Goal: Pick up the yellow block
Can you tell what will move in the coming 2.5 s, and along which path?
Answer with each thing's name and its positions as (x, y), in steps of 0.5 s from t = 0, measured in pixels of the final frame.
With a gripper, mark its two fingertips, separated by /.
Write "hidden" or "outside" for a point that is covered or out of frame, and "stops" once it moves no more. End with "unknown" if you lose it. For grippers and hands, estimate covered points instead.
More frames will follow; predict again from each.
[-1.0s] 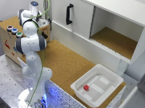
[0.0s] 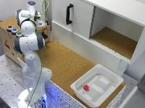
gripper: (36, 26)/(28, 27) (36, 26)/(28, 27) (34, 26)/(26, 28) (32, 25)/(24, 27) (34, 25)/(26, 26) (33, 26)/(27, 26)

